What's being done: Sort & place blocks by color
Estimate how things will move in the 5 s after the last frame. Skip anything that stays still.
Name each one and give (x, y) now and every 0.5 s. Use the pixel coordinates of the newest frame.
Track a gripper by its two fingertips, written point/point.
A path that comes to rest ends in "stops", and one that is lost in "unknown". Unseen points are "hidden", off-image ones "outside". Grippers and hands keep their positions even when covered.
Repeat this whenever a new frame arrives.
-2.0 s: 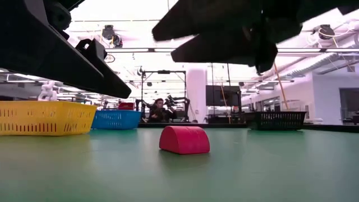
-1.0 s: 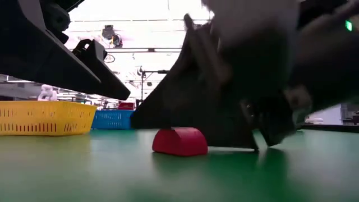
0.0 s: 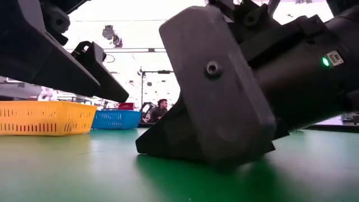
red half-round block: hidden hidden (197, 56) hidden hidden hidden hidden hidden hidden hidden (89, 40)
robot's left gripper: (127, 98)/(96, 92) (155, 77)/(153, 40) (182, 58)/(182, 10) (177, 27)/outside (181, 20)/outside (188, 3)/outside outside outside outside (194, 10)/(193, 1) (110, 46)/(109, 41)
robot's right gripper: (148, 167)/(161, 163) (181, 97)/(187, 94) (170, 82)/(173, 74) (174, 18)/(177, 15) (177, 21)/(176, 13) (160, 9)/(160, 2) (152, 2)/outside (153, 3)/outside (154, 1)/outside outside (240, 4)/(242, 7)

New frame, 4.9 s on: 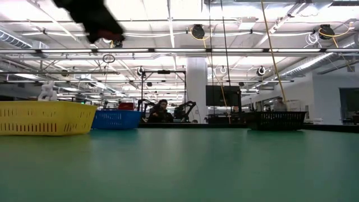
red half-round block: (107, 33) (59, 67) (40, 101) (39, 125) stops
robot's left gripper: (130, 39)/(129, 34) (59, 93)/(59, 90) (54, 108)/(54, 105) (68, 85)/(66, 81) (71, 52)/(69, 45) (70, 43)/(69, 35) (76, 70)/(74, 63) (83, 65)/(79, 56) (86, 53)/(78, 43) stops
robot's right gripper: outside (263, 41)/(265, 44) (267, 49)/(267, 55) (271, 32)/(269, 40) (277, 56)/(275, 65) (281, 64)/(278, 73) (282, 72)/(278, 79) stops

